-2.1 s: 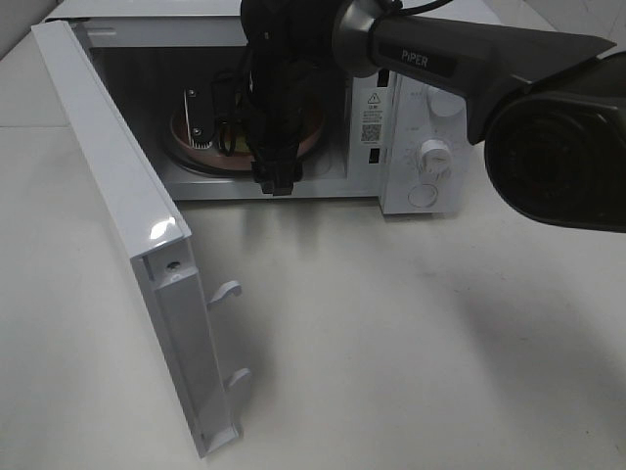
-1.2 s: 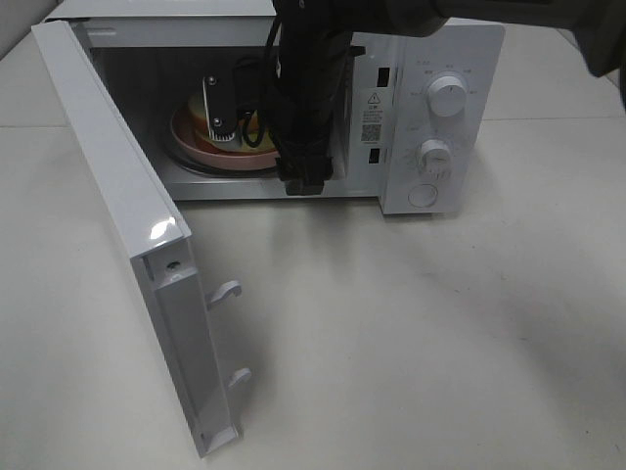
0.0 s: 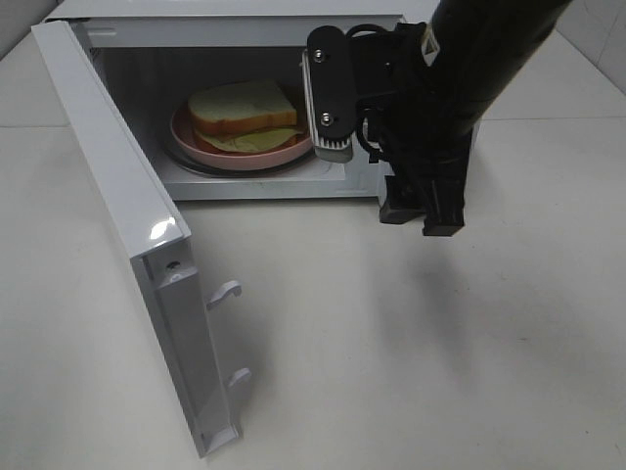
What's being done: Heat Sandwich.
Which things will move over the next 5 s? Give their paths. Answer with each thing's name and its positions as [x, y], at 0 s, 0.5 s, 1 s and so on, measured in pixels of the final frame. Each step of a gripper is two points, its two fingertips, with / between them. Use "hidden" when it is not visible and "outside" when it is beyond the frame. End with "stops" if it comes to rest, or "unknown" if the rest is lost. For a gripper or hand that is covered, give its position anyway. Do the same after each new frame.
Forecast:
right gripper: [382, 217]/[386, 147] [456, 243]/[466, 157] outside outside outside outside outside outside outside outside outside

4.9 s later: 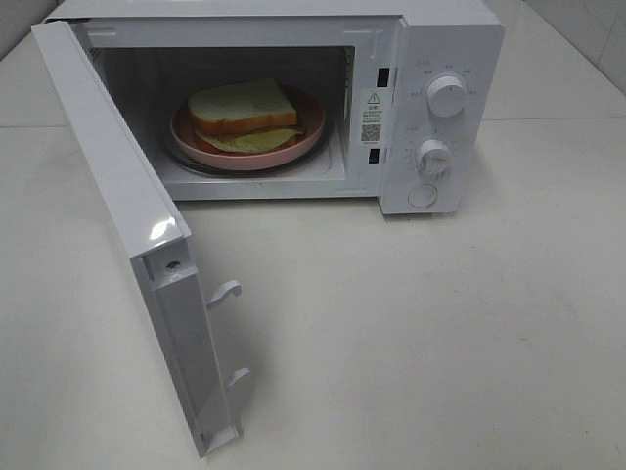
white microwave door: [132, 225] [132, 225] [132, 225] [132, 225] [132, 225] [132, 225] [132, 225] [132, 225] [152, 209] [184, 181] [217, 153]
left gripper: outside outside outside outside outside outside [5, 169]/[9, 185] [44, 181]/[48, 196] [108, 173]/[113, 186] [172, 145]/[177, 157] [235, 118]/[241, 128]

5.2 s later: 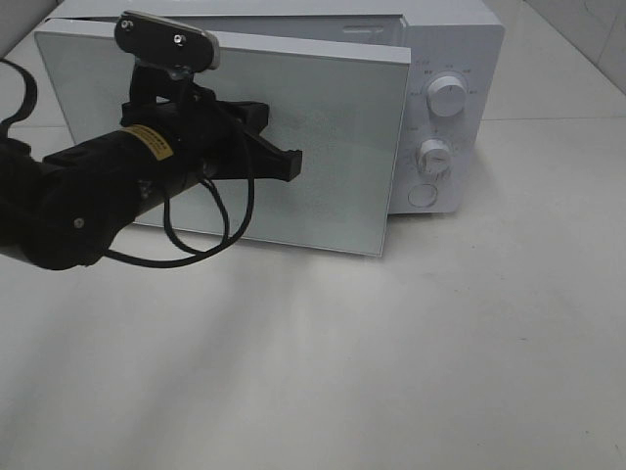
white microwave door: [230, 142] [232, 129] [233, 123] stops
left gripper: [260, 107]/[267, 117] [305, 96]/[312, 103] [329, 94]/[337, 99] [335, 97]/[344, 102] [334, 95]/[343, 100] [325, 106]/[334, 111] [319, 152]/[330, 159] [331, 227]/[348, 242] [222, 269]/[238, 294] outside outside

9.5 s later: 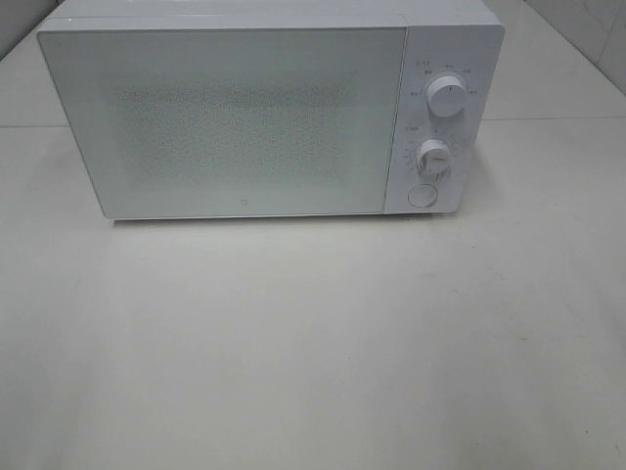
right gripper: outside outside [570, 88]/[616, 63] [547, 128]/[612, 119] [505, 162]/[593, 154] [482, 189]/[568, 185] [459, 216]/[544, 215] [447, 182]/[522, 184] [422, 158]/[487, 160] [404, 151]/[465, 152] [399, 147]/[455, 149]

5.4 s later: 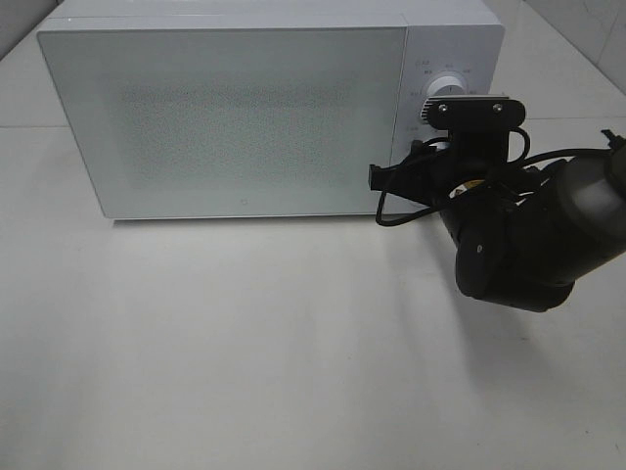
right gripper: [417, 150]/[450, 151] [417, 150]/[450, 151] [420, 146]/[448, 160] [425, 142]/[443, 168] [432, 141]/[437, 171] [437, 139]/[432, 176] [437, 135]/[430, 186] [434, 124]/[424, 217] [437, 119]/[425, 217] [449, 125]/[452, 223] [421, 157]/[471, 223]

